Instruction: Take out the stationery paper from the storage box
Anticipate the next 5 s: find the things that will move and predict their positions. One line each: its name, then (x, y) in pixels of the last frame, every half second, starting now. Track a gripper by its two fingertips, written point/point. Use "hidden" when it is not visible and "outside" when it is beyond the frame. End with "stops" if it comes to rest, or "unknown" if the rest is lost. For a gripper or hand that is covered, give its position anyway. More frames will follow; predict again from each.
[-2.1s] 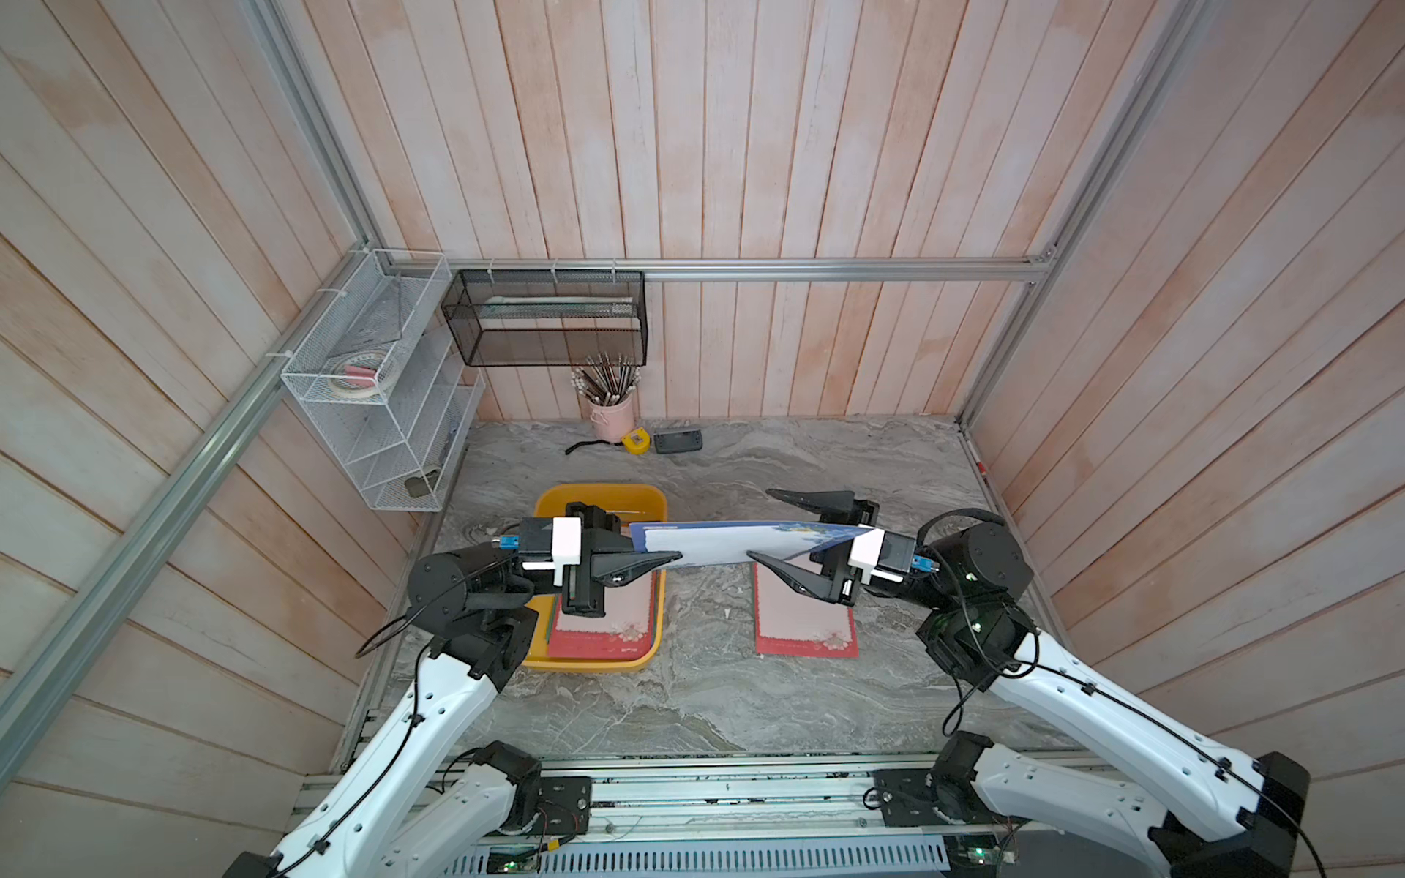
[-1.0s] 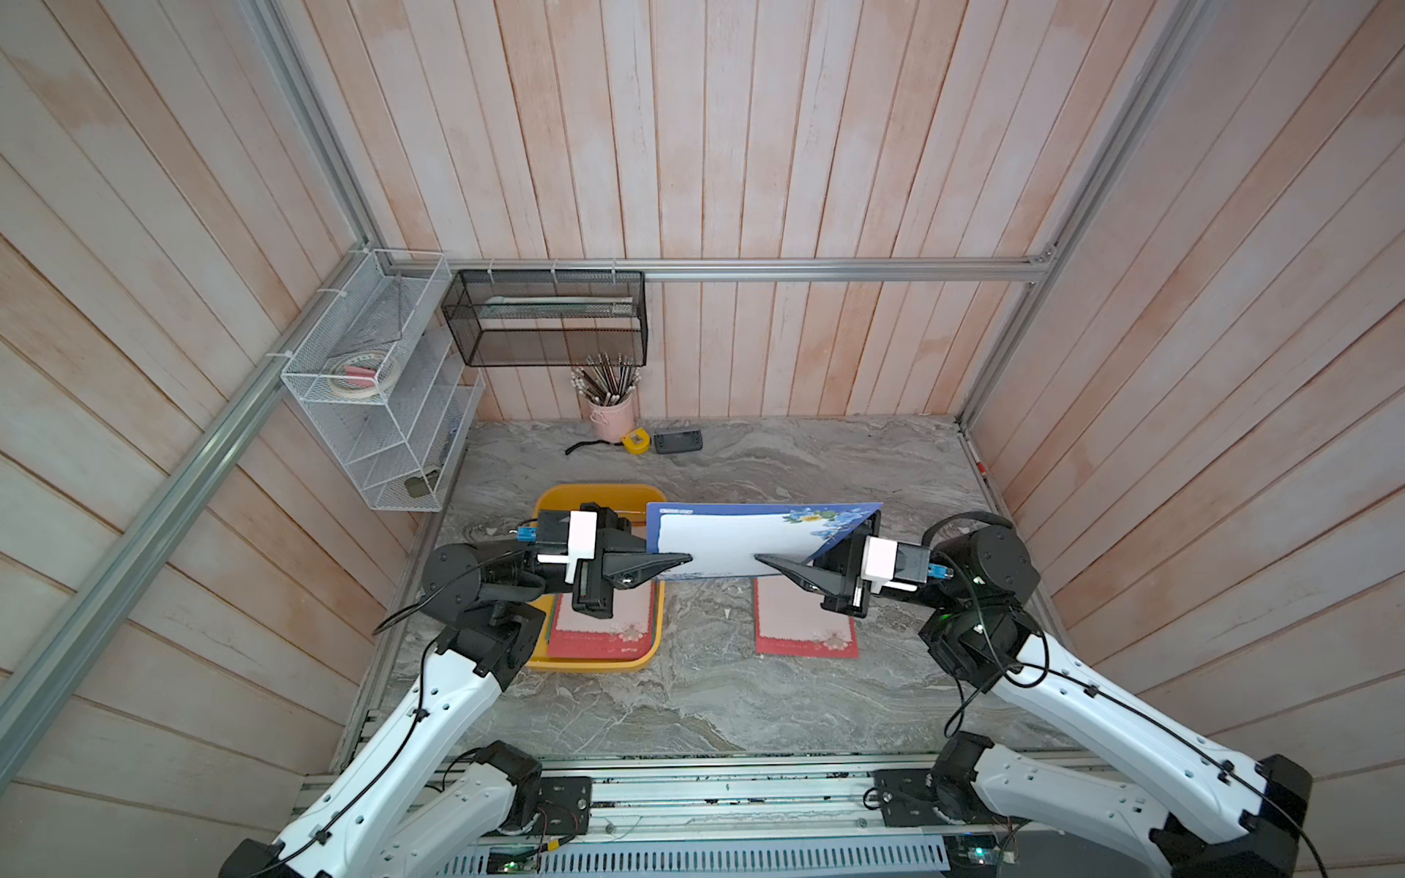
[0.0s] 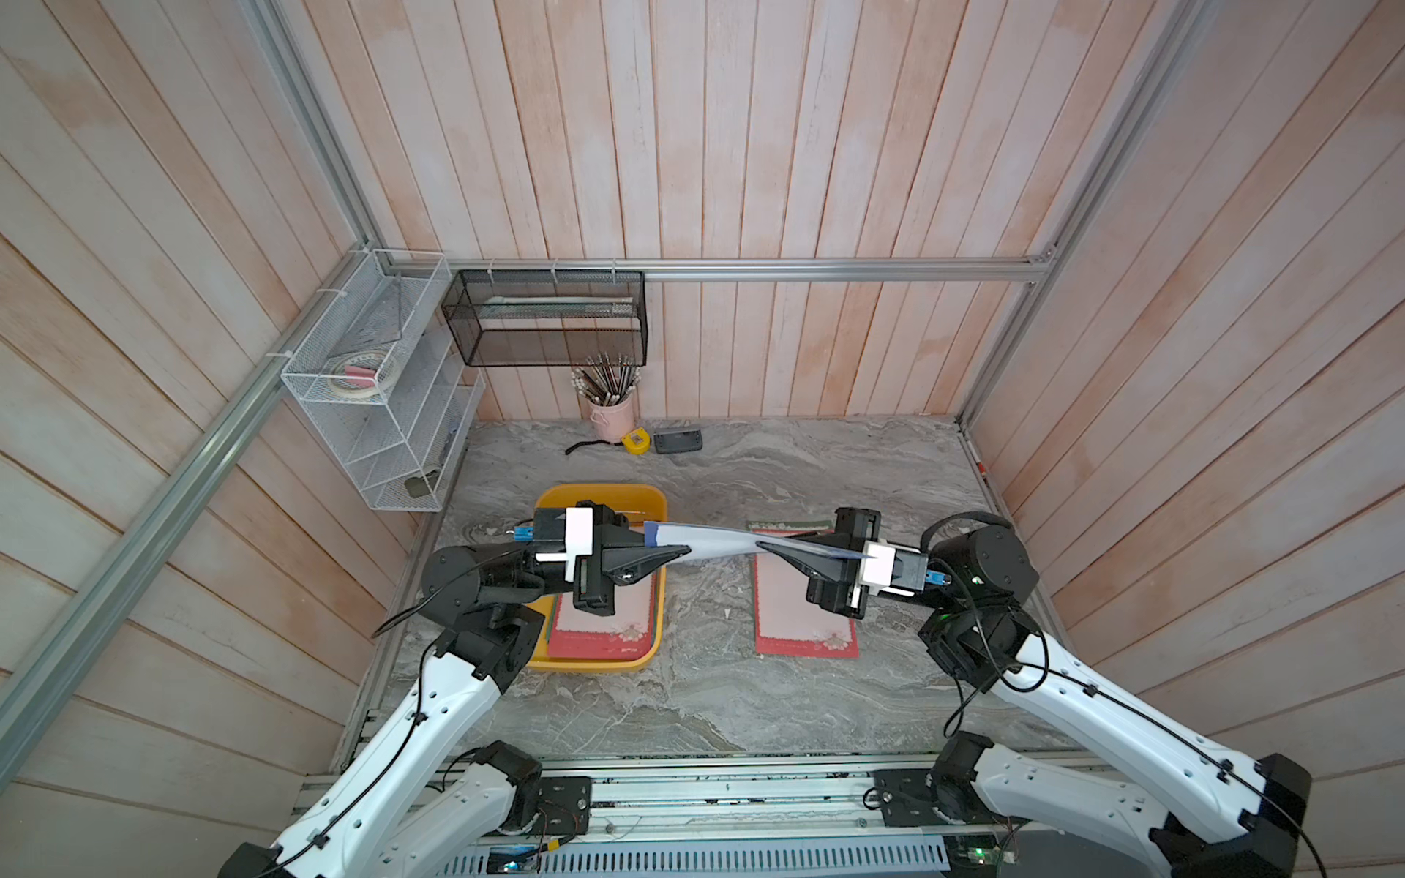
blue-bordered stationery paper: (742, 542) (761, 516) (796, 484) (836, 475) (810, 558) (798, 588) (797, 597) stops
robot's left gripper: (687, 544)/(687, 545) (663, 497)/(682, 576) (646, 484)/(678, 561) (654, 480)/(685, 554) (658, 477)/(689, 550) stops
robot's right gripper: (760, 541)/(760, 540) (760, 540)/(760, 540) (812, 469)/(813, 469) (843, 476)/(843, 476) (813, 555)/(813, 555) (802, 578)/(802, 578) (802, 592)/(802, 592) (806, 590)/(806, 590) (809, 595)/(812, 600) (820, 574)/(837, 590) (836, 556)/(866, 577)

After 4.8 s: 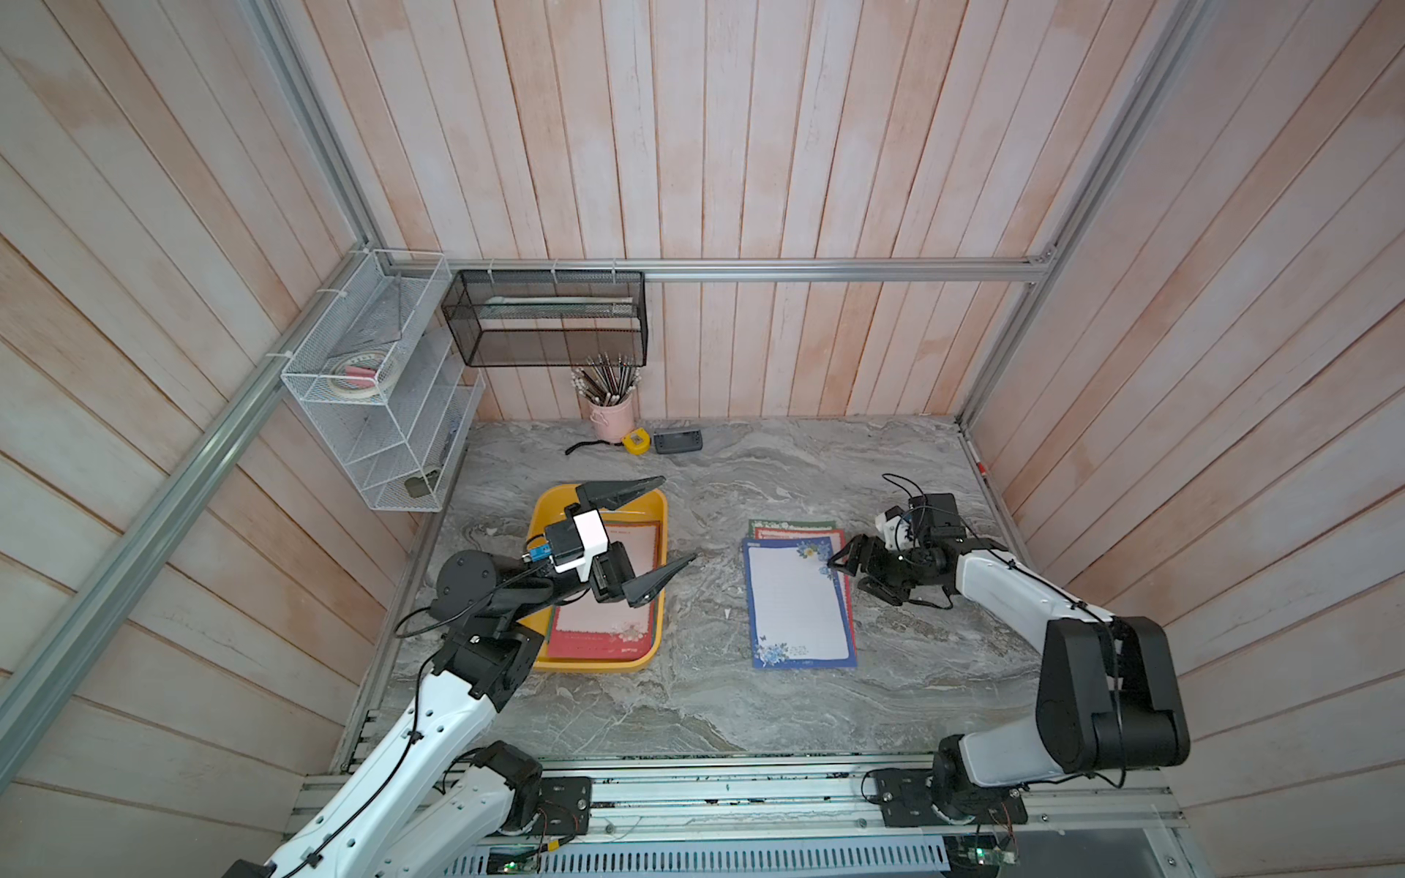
robot's left gripper: (664, 480)/(694, 551) (662, 476)/(694, 545) (661, 470)/(695, 536) (659, 461)/(696, 522) (650, 444)/(693, 499) (629, 440)/(677, 485) (561, 447)/(609, 457) (574, 479)/(610, 478) (569, 513)/(596, 508) (567, 536)/(593, 531) (566, 550)/(590, 545)
robot's right gripper: (830, 564)/(858, 585) (845, 543)/(876, 564) (860, 521)/(892, 540) (806, 506)/(834, 513) (759, 507)/(786, 511) (733, 511)/(759, 514) (702, 523)/(727, 524) (671, 547)/(693, 548) (661, 551)/(683, 553) (656, 559)/(678, 561) (654, 563)/(673, 565)

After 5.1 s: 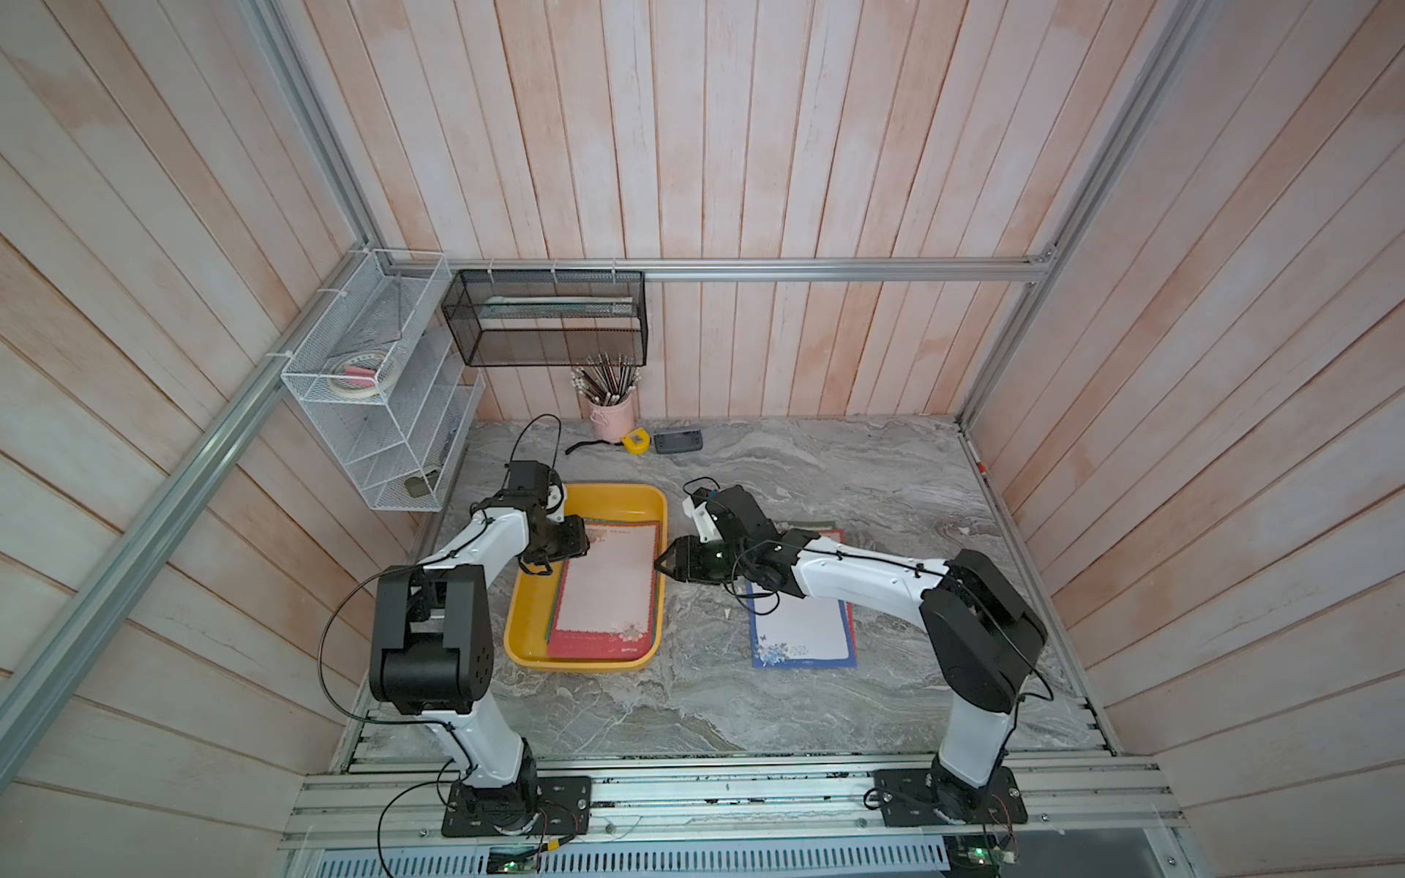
robot's left gripper: (564, 551)/(589, 546) (563, 559)/(588, 554) (567, 561)/(589, 557) (574, 560)/(593, 556) (575, 560)/(593, 556) (576, 560)/(594, 556) (584, 552)/(600, 548) (590, 567)/(605, 561) (590, 574)/(605, 568) (598, 570)/(612, 564) (601, 569)/(616, 561)

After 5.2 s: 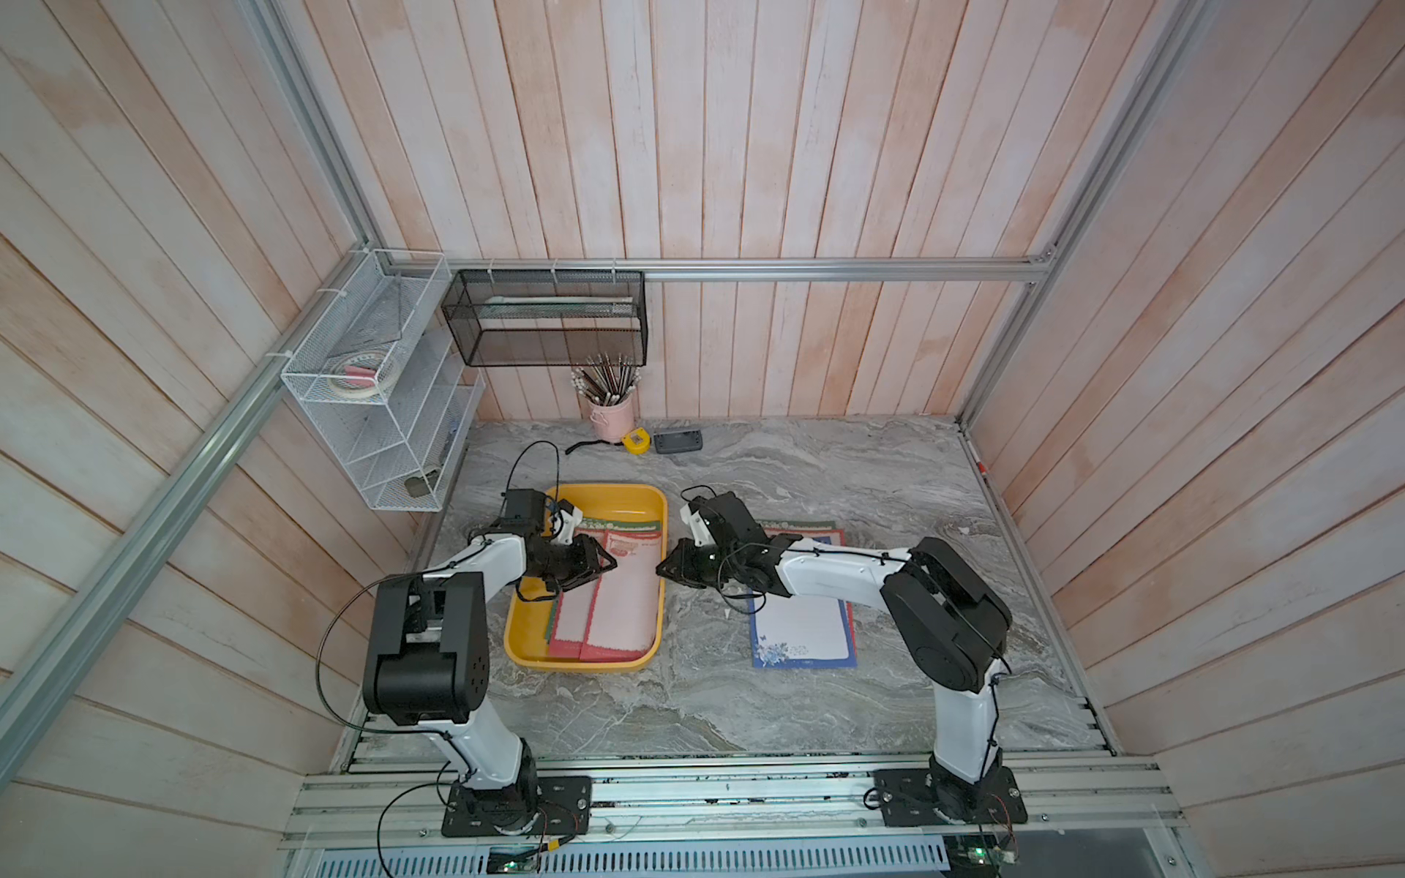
red-bordered stationery paper: (621, 595) (622, 594) (626, 593) (625, 590) (624, 587) (627, 575) (632, 557) (634, 509) (655, 500) (678, 507) (676, 513)
robot's left gripper: (600, 573)/(616, 564) (600, 578)/(615, 570) (608, 565)/(621, 558) (620, 581)/(635, 574) (618, 575)/(628, 571) (619, 554)/(619, 554) (615, 531)/(615, 531) (617, 490)/(617, 490) (618, 477)/(618, 478) (630, 501)/(630, 502) (625, 516)/(626, 517)
robot's right gripper: (657, 570)/(662, 572) (656, 570)/(662, 572) (657, 570)/(662, 572) (657, 570)/(662, 572) (656, 570)/(662, 572) (652, 561)/(668, 566) (660, 534)/(682, 537) (719, 489)/(742, 477) (797, 528)/(841, 468) (787, 557)/(823, 478) (737, 561)/(751, 497)

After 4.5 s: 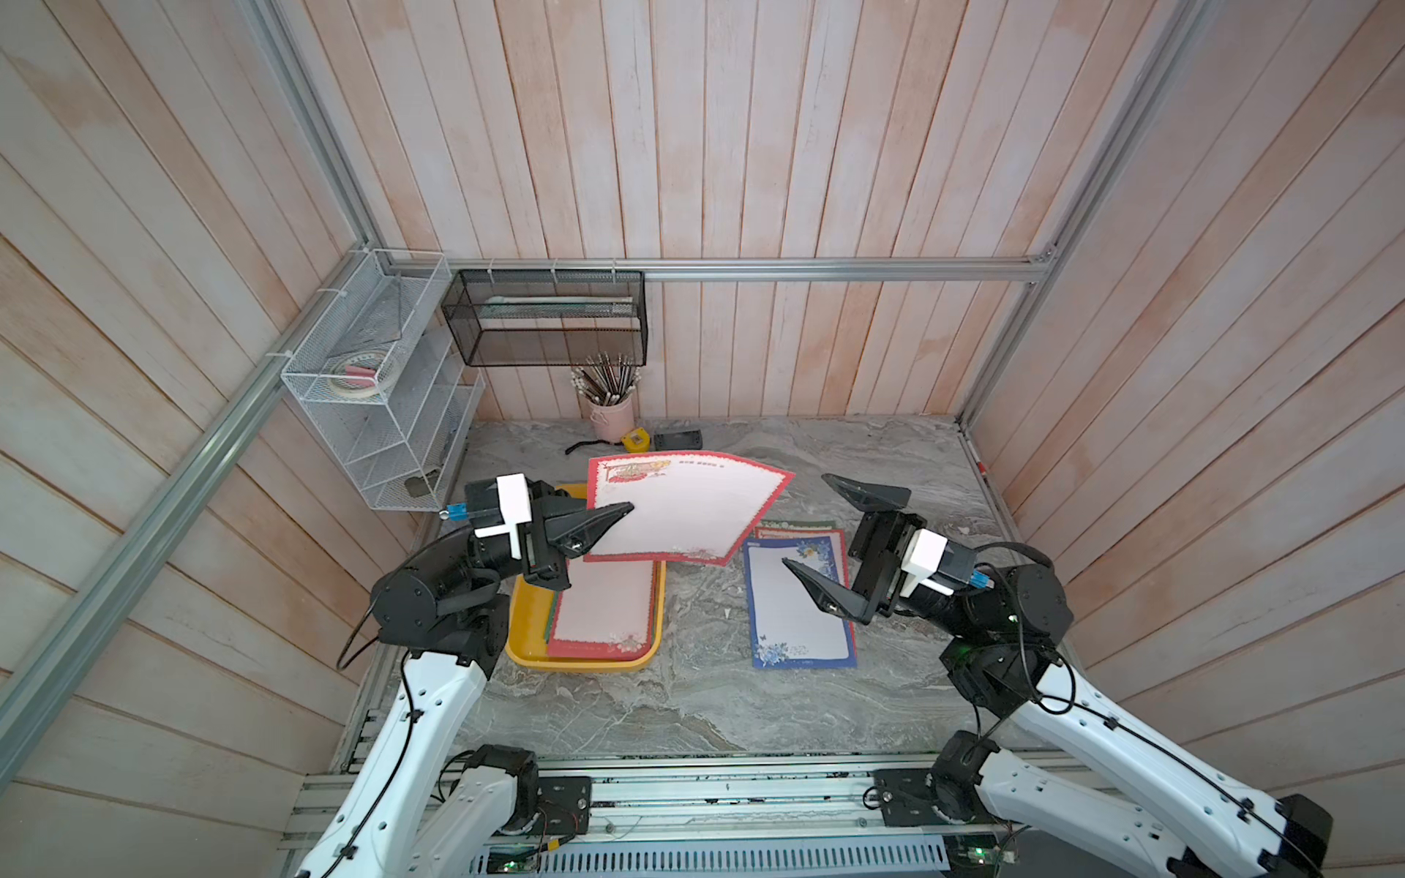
red-bordered stationery paper: (678, 507) (676, 513) (674, 519) (675, 521) (676, 522) (671, 539) (683, 541) (727, 520) (807, 503) (831, 537) (814, 574)
robot's left gripper: (630, 501)/(630, 502) (625, 516)/(626, 517) (624, 515)/(624, 516) (625, 515)/(625, 516) (626, 517)/(627, 518) (626, 520)/(627, 521) (617, 498)/(632, 562) (606, 492)/(633, 574) (610, 479)/(638, 553) (622, 459)/(653, 514) (625, 459)/(657, 513)
robot's right gripper: (787, 557)/(823, 478) (737, 561)/(751, 497) (707, 584)/(715, 521) (687, 583)/(693, 529) (685, 563)/(690, 533) (690, 541)/(690, 540) (694, 541)/(694, 540) (741, 531)/(742, 530) (845, 468)/(845, 468) (836, 541)/(836, 542) (821, 568)/(821, 569)

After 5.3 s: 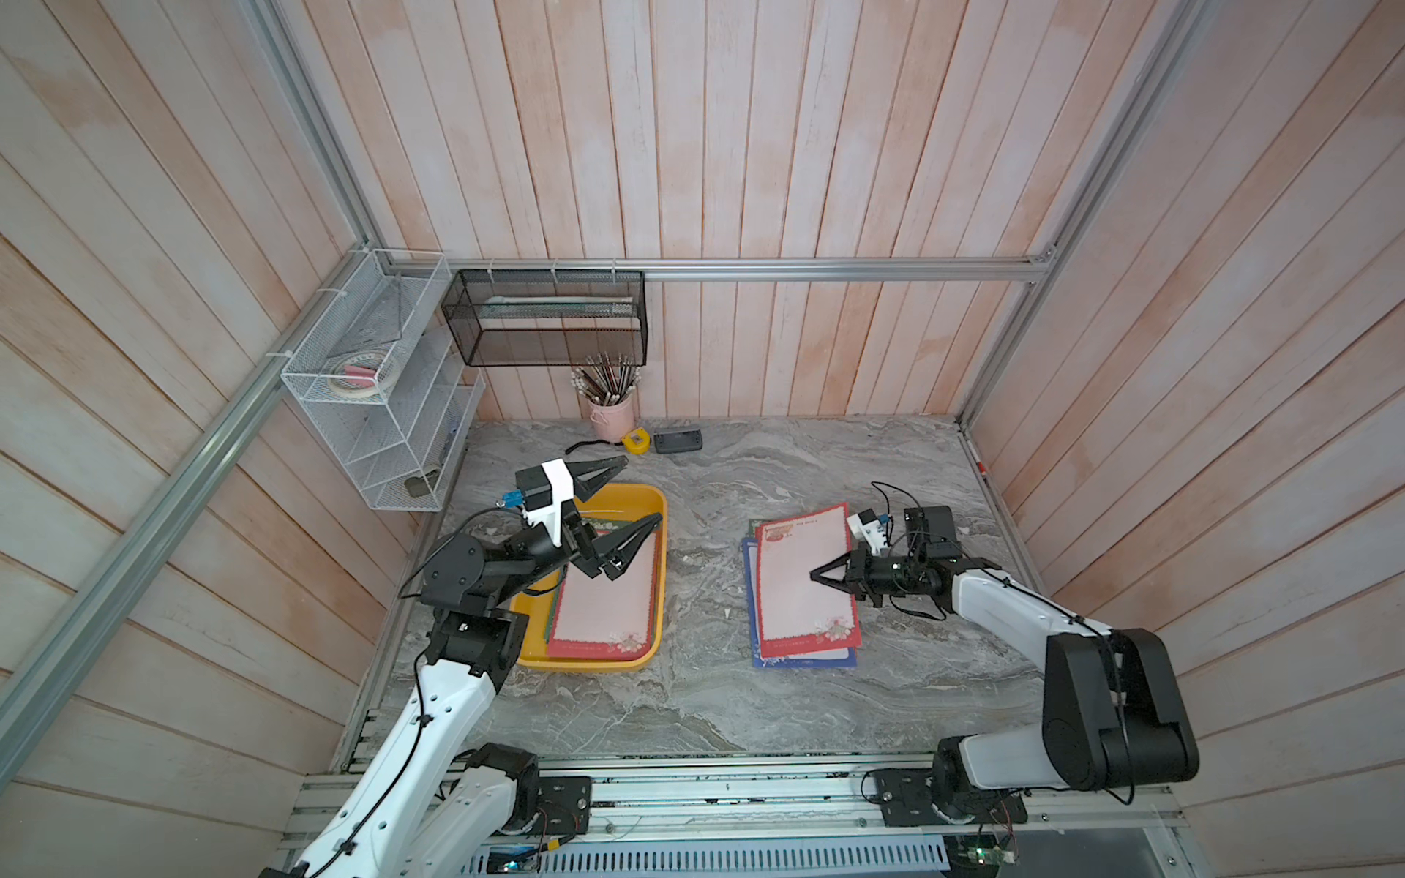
robot's left gripper: (627, 460)/(659, 514) (629, 461)/(662, 514) (631, 462)/(664, 516) (632, 462)/(665, 516) (633, 463)/(666, 517) (633, 463)/(667, 518) (635, 465)/(669, 519) (636, 465)/(672, 519) (621, 453)/(664, 500) (601, 441)/(649, 473) (593, 442)/(637, 460)
robot's right gripper: (813, 576)/(813, 576) (809, 587)/(811, 589) (812, 592)/(816, 596) (821, 598)/(826, 603) (827, 604)/(832, 607) (835, 601)/(848, 608) (853, 581)/(877, 592) (877, 561)/(904, 571) (880, 538)/(908, 547) (799, 514)/(825, 509) (759, 523)/(783, 516)

